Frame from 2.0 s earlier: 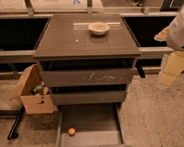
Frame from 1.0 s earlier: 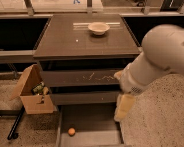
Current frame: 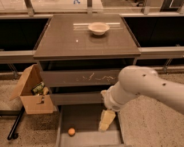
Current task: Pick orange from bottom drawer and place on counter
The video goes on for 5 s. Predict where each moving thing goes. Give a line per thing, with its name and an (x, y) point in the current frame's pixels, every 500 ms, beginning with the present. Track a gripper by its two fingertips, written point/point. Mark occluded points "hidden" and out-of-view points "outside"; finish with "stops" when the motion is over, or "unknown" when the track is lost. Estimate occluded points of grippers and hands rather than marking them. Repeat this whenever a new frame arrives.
robot gripper with yellow fingers: (101, 131)/(101, 92) (92, 134)/(93, 101) (85, 134)/(87, 105) (80, 134)/(83, 108) (77, 134)/(80, 110) (75, 135)/(77, 111) (74, 137)/(76, 113) (73, 139)/(74, 115) (72, 141)/(73, 118) (72, 140)/(73, 121) (70, 136)/(71, 126)

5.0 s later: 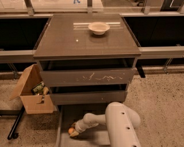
orange: (72, 131) (73, 129) (76, 124) (77, 124) (77, 124) (79, 121) (80, 117) (82, 113) (82, 113) (82, 105) (82, 94)
robot gripper with yellow fingers: (70, 136)/(71, 126) (72, 133)/(72, 124) (74, 128)/(75, 119) (75, 129)/(76, 120) (76, 129)/(76, 119) (77, 126)/(76, 117) (79, 122)/(77, 112) (80, 119)/(78, 108) (80, 119)/(78, 107) (80, 112)/(78, 100) (80, 101)/(77, 88)

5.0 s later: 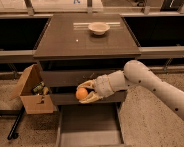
orange: (82, 94) (82, 90) (82, 77) (81, 61) (81, 55) (83, 51) (89, 42) (97, 39) (100, 38) (100, 37) (102, 38)
robot gripper with yellow fingers: (80, 101)/(77, 88) (80, 97)/(78, 84) (79, 84)/(78, 71) (76, 66)/(78, 55) (76, 60)/(79, 50) (78, 56)/(82, 46) (84, 46)/(89, 37) (91, 41)/(98, 35) (95, 40)/(103, 35) (95, 39)/(103, 34) (92, 42)/(107, 33)

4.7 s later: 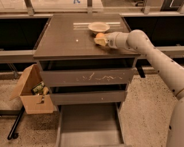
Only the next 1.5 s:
robot gripper with yellow fingers: (95, 39)/(103, 34) (91, 43)/(109, 32) (90, 44)/(112, 31) (92, 43)/(115, 28)

